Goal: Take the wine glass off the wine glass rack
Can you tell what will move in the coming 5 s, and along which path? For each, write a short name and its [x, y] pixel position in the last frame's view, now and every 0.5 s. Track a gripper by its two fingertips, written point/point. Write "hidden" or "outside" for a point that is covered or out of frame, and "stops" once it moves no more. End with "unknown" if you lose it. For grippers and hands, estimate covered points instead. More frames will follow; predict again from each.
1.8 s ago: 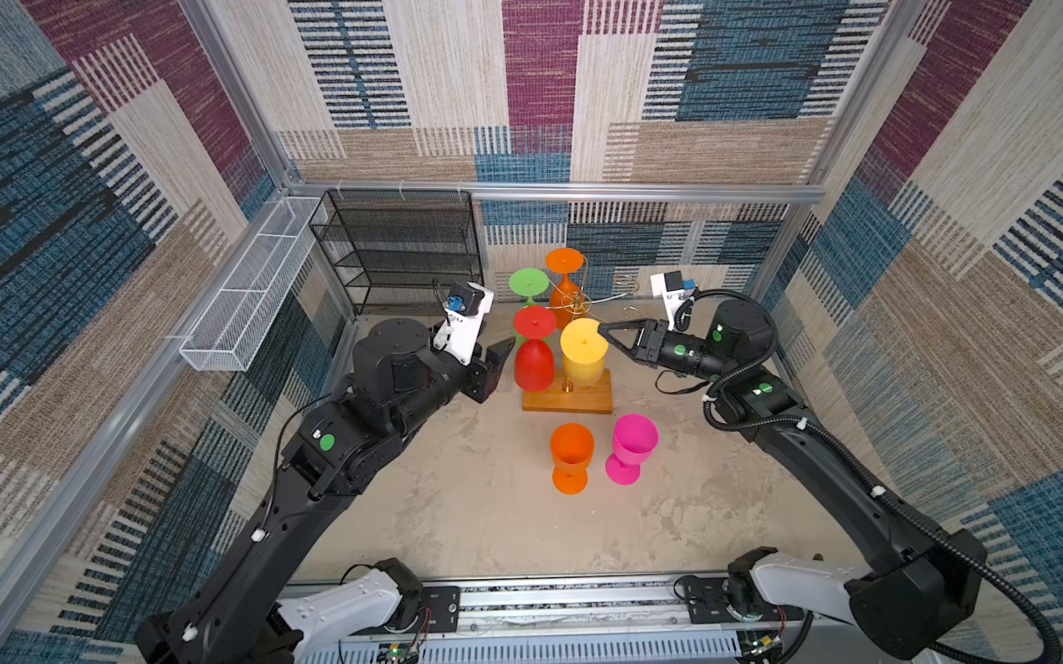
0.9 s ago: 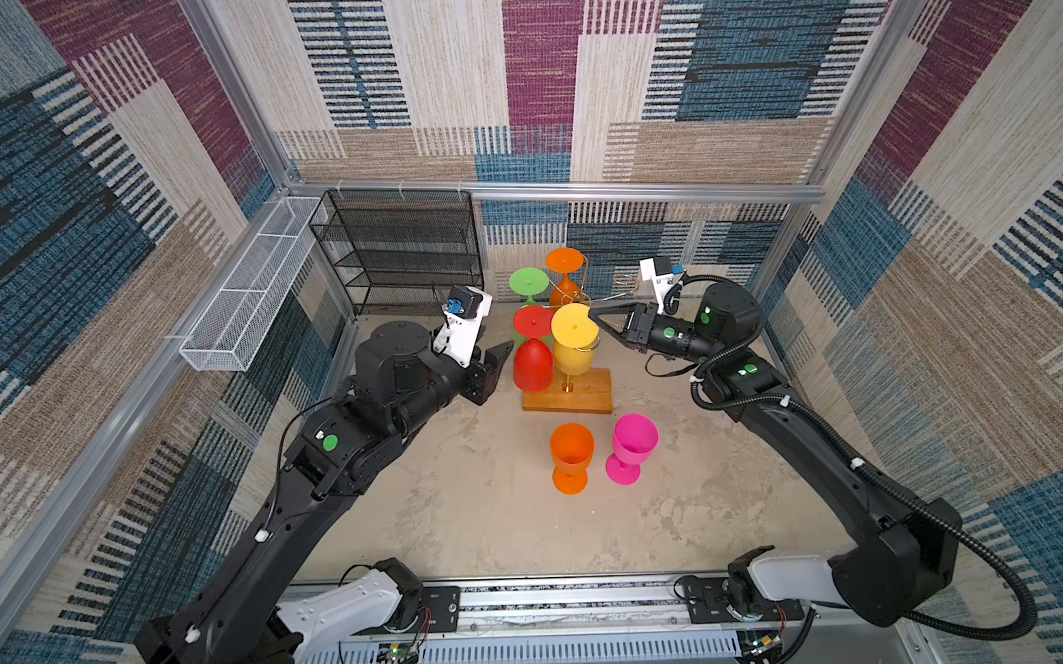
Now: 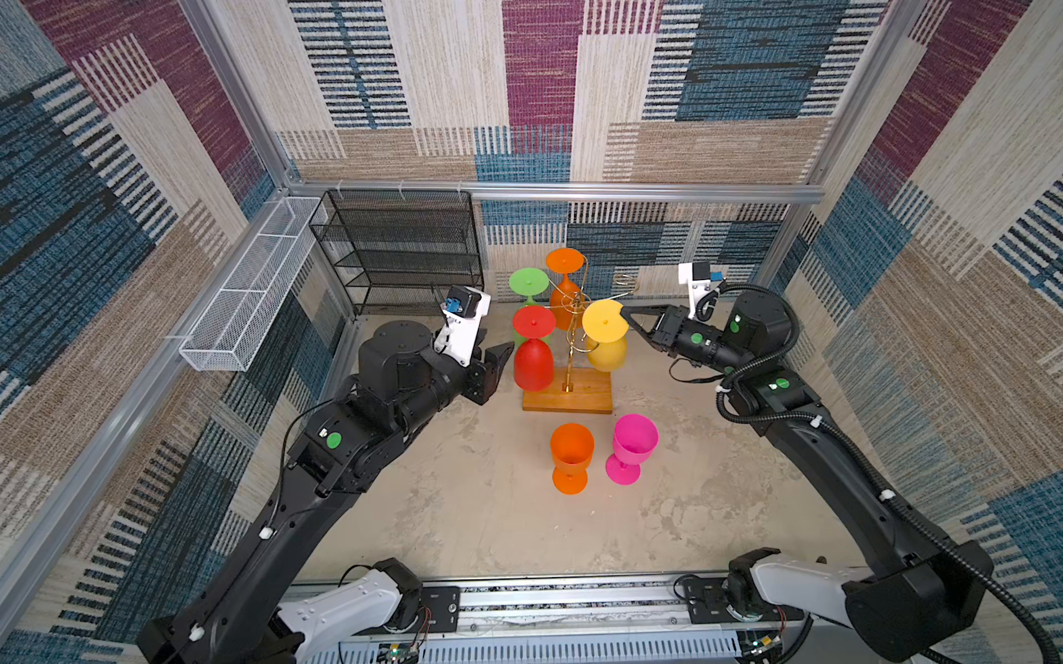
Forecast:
yellow wine glass: [606, 335] [630, 337] [650, 336] [640, 320] [628, 305] [623, 304] [615, 307] [604, 301] [592, 296] [546, 267] [463, 317]
robot's left gripper: [486, 332]/[512, 345] [493, 329]/[518, 341] [517, 325]/[541, 338] [552, 314]/[562, 323] [567, 306]/[569, 315] [572, 296]/[572, 304] [577, 297]/[572, 304] [575, 303]/[572, 306] [571, 309]/[570, 309] [531, 290]/[532, 292] [433, 330]/[435, 330]
robot's right gripper: [622, 311]/[622, 311] [653, 326]/[653, 326] [674, 323]/[674, 322] [679, 296]/[678, 295] [678, 292]/[677, 292] [676, 300]/[676, 300] [680, 300]/[679, 299] [677, 283]/[676, 283] [694, 285]/[675, 286] [727, 272]/[724, 266] [710, 279]/[724, 284]

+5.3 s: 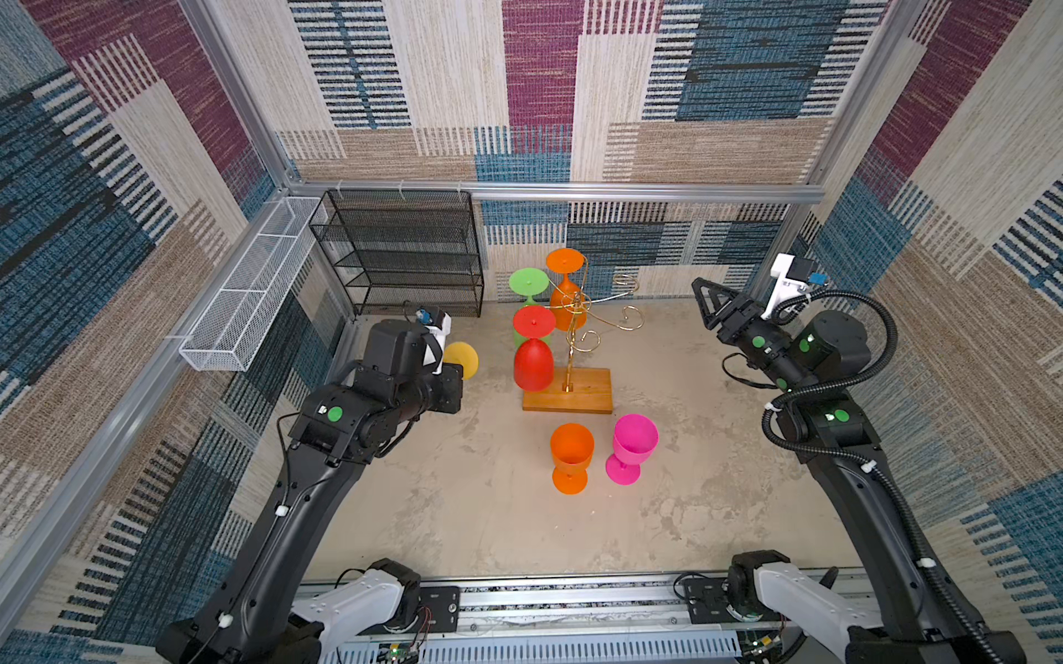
yellow wine glass: [437, 360] [495, 442] [507, 455] stops
robot's left gripper: [455, 375]/[457, 375] [503, 446]/[504, 447] [517, 459]/[519, 460] [521, 463]/[524, 464] [521, 453]/[536, 461] [504, 404]/[523, 411] [509, 353]/[518, 343] [519, 337]/[523, 325] [523, 332]/[527, 321] stops
robot's right gripper: [695, 281]/[710, 288] [683, 285]/[697, 293] [681, 288]/[695, 297] [679, 289]/[694, 298] [679, 290]/[693, 299] [676, 294]/[690, 303] stops

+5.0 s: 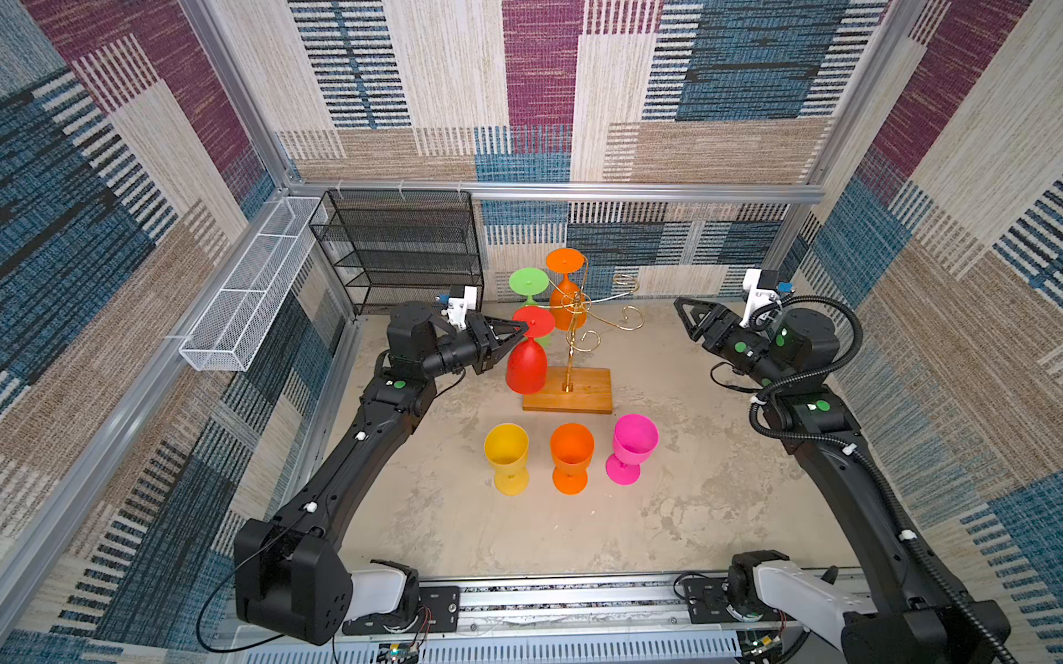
red wine glass: [528, 352] [533, 335] [531, 334] [525, 337] [522, 330] [528, 327] [544, 333] [546, 340] [545, 355] [546, 315] [571, 295]
robot's left gripper: [526, 330]/[527, 326] [526, 326]/[526, 324] [526, 326]/[526, 324] [516, 325]/[517, 323] [514, 317]/[514, 315] [522, 314]/[522, 312] [537, 320]/[538, 319] [537, 327]/[538, 326] [531, 347]/[531, 345] [514, 339]/[513, 338] [539, 272]/[537, 272]
robot's right gripper: [677, 301]/[692, 310] [677, 302]/[692, 311] [680, 302]/[695, 311] [679, 303]/[694, 312] [678, 303]/[693, 312] [678, 305]/[693, 314] [678, 307]/[693, 316] [679, 307]/[693, 316] [677, 307]/[691, 317] [675, 303]/[686, 309] [677, 301]/[675, 296]

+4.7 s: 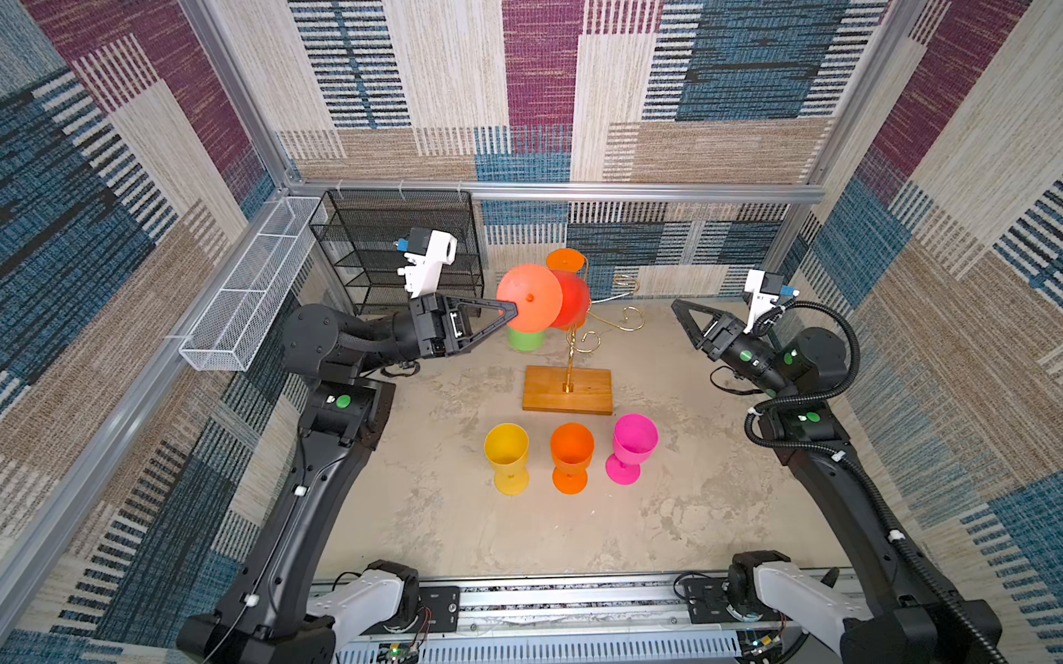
red wine glass: [546, 299] [587, 293] [628, 288] [649, 286] [656, 286] [667, 285] [686, 276] [703, 273] [715, 292] [696, 339] [668, 389]
robot's left gripper: [516, 309]/[515, 309] [561, 276]/[560, 275] [592, 284]/[591, 284] [601, 278]/[600, 277] [605, 275]/[603, 274] [610, 272]/[608, 270] [620, 274]/[610, 265] [635, 295]/[617, 276] [614, 287]/[600, 271] [565, 300]/[571, 297] [553, 307]/[562, 304]
robot's right gripper: [675, 303]/[681, 305] [679, 300]/[674, 293] [681, 297]/[674, 288] [683, 304]/[677, 296] [687, 308]/[683, 302] [693, 309]/[691, 305] [700, 312]/[699, 311] [724, 277]/[725, 276] [732, 273]/[734, 274] [688, 347]/[689, 347] [660, 379]/[662, 379]

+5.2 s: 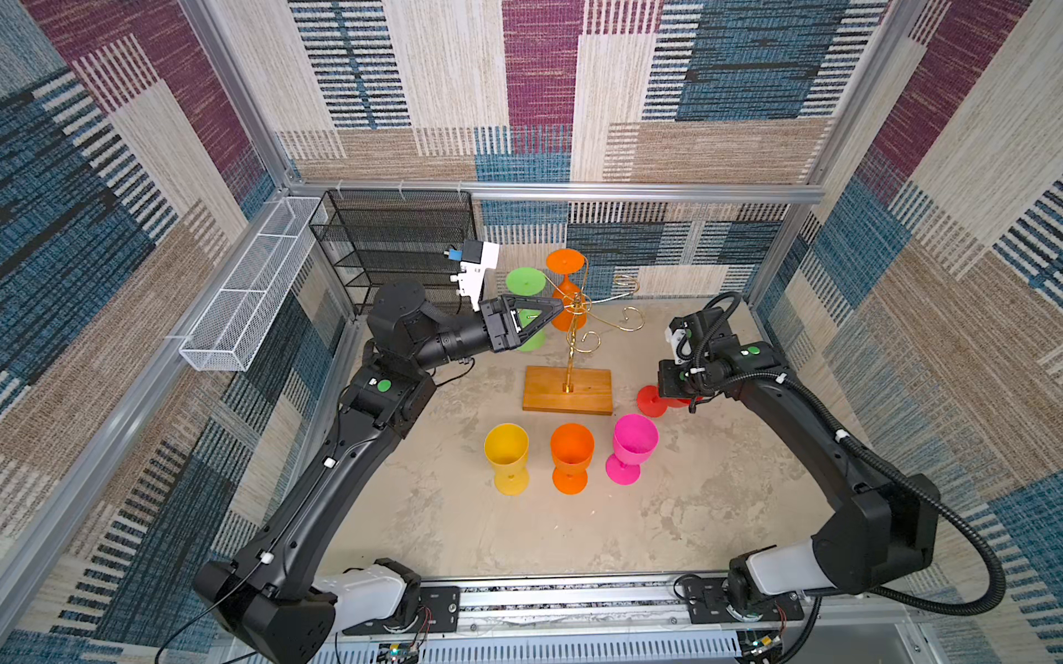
robot's left gripper: [551, 308]/[560, 305] [548, 310]/[557, 307] [548, 313]/[557, 309] [545, 313]/[553, 309] [499, 295]/[509, 284] [493, 296]/[504, 282] [508, 296]/[518, 283] [513, 289]/[518, 281] [517, 284]/[517, 282] [515, 278]/[516, 277] [516, 270]/[517, 269]
robot's right gripper: [660, 384]/[661, 384] [651, 394]/[653, 394] [647, 393]/[653, 393] [643, 388]/[656, 388] [658, 363]/[675, 363] [697, 329]/[725, 334] [695, 327]/[724, 333] [690, 326]/[718, 331] [688, 329]/[715, 333] [690, 331]/[717, 335] [697, 333]/[724, 339]

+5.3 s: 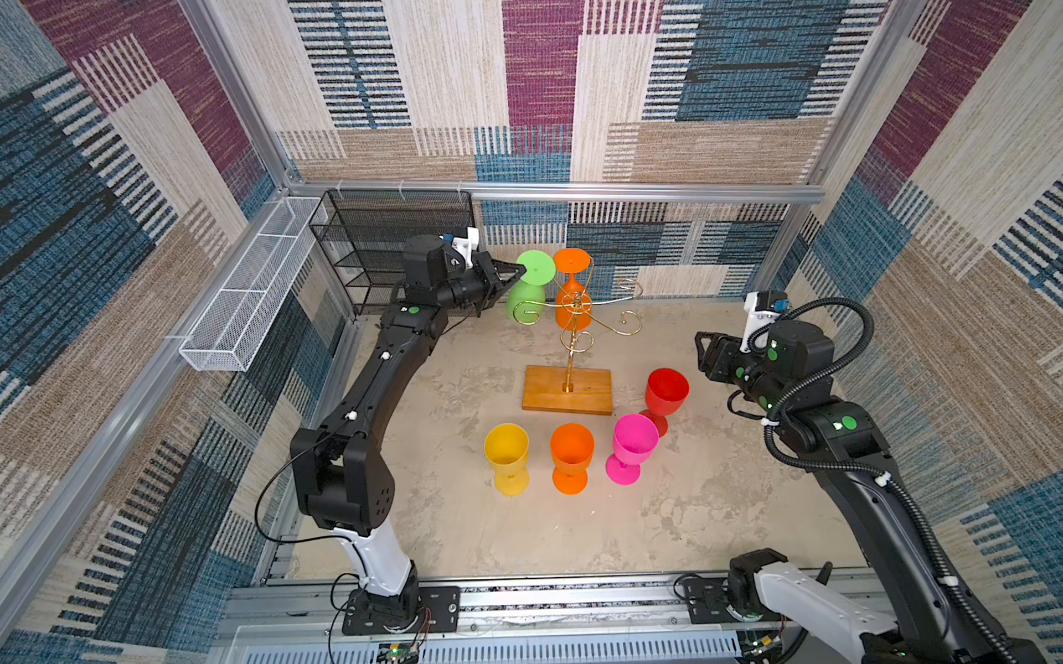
green wine glass: [530, 289] [531, 287] [524, 284] [526, 282] [538, 281] [539, 292] [502, 295] [482, 269] [539, 238] [594, 238] [620, 254]
robot's left gripper: [525, 270]/[525, 269] [527, 271]/[528, 270] [519, 266]/[520, 265] [523, 262]/[524, 261] [536, 262]/[537, 261] [536, 275]/[536, 274] [502, 281]/[503, 280] [445, 258]/[446, 257] [517, 227]/[516, 226] [538, 231]/[536, 230] [569, 245]/[567, 243]
robot's right gripper: [698, 335]/[725, 340] [697, 334]/[724, 339] [696, 334]/[723, 339] [699, 333]/[725, 339] [700, 335]/[726, 341] [699, 337]/[725, 342] [699, 337]/[725, 343] [694, 323]/[718, 326] [659, 287]/[668, 280] [659, 284]/[655, 269] [664, 286]/[656, 269]

